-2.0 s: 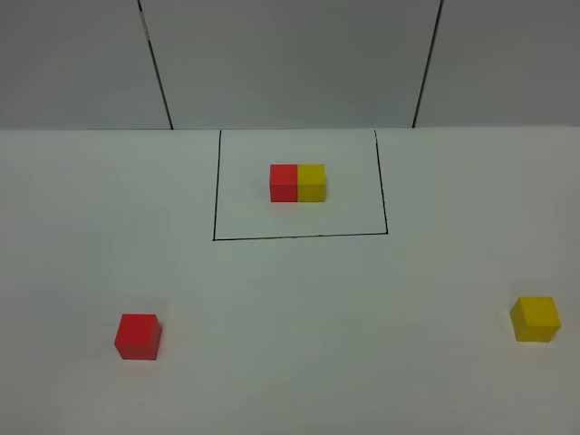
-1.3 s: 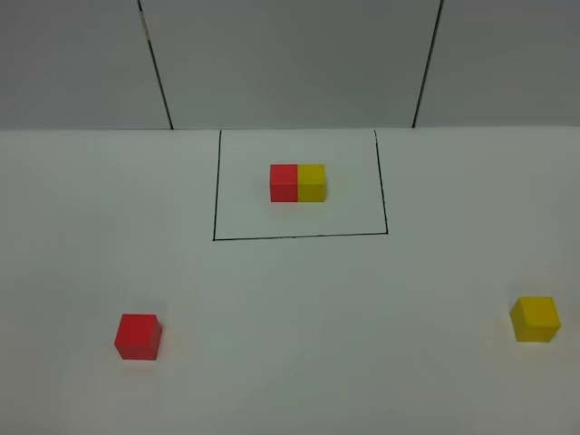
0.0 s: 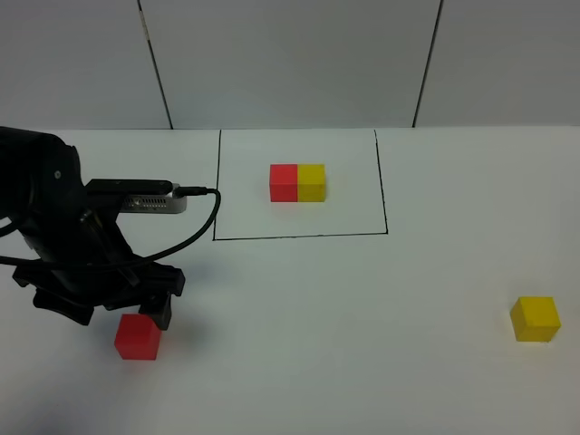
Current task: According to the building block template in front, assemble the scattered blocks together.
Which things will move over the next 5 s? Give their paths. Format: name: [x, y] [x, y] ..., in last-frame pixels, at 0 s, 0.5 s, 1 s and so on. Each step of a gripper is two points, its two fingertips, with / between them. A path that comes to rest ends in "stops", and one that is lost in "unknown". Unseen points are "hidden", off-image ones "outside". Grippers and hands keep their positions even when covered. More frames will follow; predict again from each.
red cube: [139, 336] [139, 336] [139, 336] [139, 336] [141, 303] [144, 268] [190, 254] [247, 251] [264, 269] [274, 281] [274, 284]
left gripper: [86, 324]/[164, 329] [79, 322]/[156, 329] [92, 343]/[166, 350] [105, 354]/[173, 359] [116, 314]/[167, 326] [127, 271]/[160, 291] [179, 256]/[193, 281] [241, 253]/[237, 284] [255, 270]/[252, 300] [264, 281]/[261, 310] [263, 283]/[260, 313]

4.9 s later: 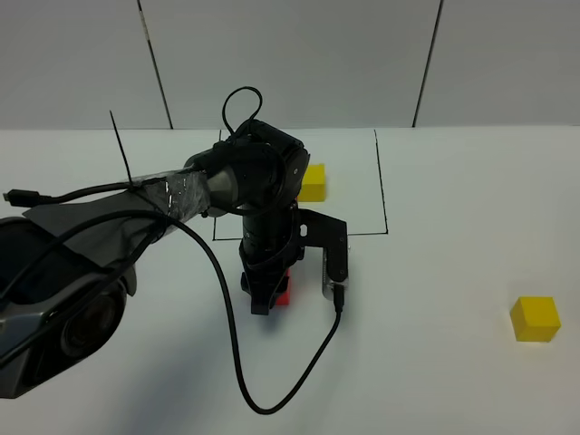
left gripper: [263, 283]/[260, 313] [263, 283]/[260, 313] [266, 265]/[264, 318] [265, 239]/[266, 286] [170, 192]/[197, 213] [30, 157]/[95, 169] outside outside outside outside outside

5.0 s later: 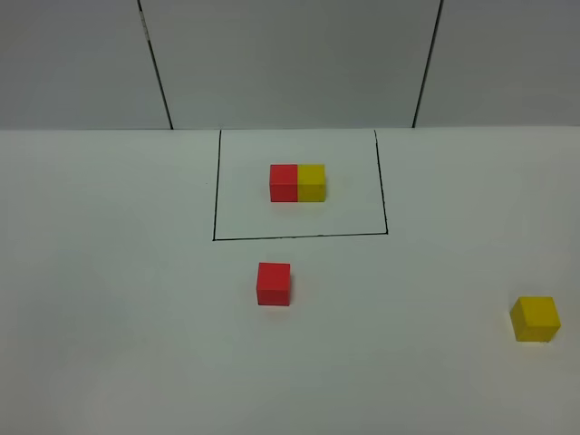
yellow cube: [535, 319] [535, 319] [535, 319] [535, 319] [535, 319] [535, 319] [535, 319] [535, 319] [532, 319] [512, 312] [456, 273]
right gripper: outside outside outside outside outside outside [554, 345]/[578, 349] [517, 336]/[574, 335] [491, 333]/[559, 329] [501, 335]/[533, 328] [467, 306]/[475, 281]

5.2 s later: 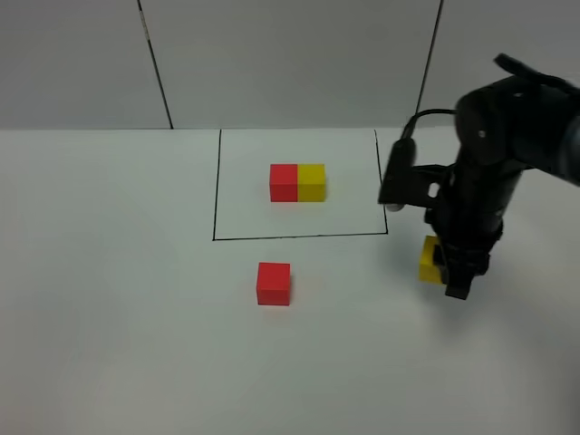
yellow cube: [438, 261] [366, 268] [338, 285] [319, 285] [311, 286] [306, 288] [306, 289] [304, 281] stops
right gripper: [456, 297]/[456, 266] [388, 298]/[383, 267] [357, 314]/[354, 283] [340, 316]/[338, 285] [334, 318]/[332, 286] [330, 321]/[330, 289] [336, 322]/[331, 289] [332, 308]/[328, 277] [335, 273]/[331, 243] outside outside

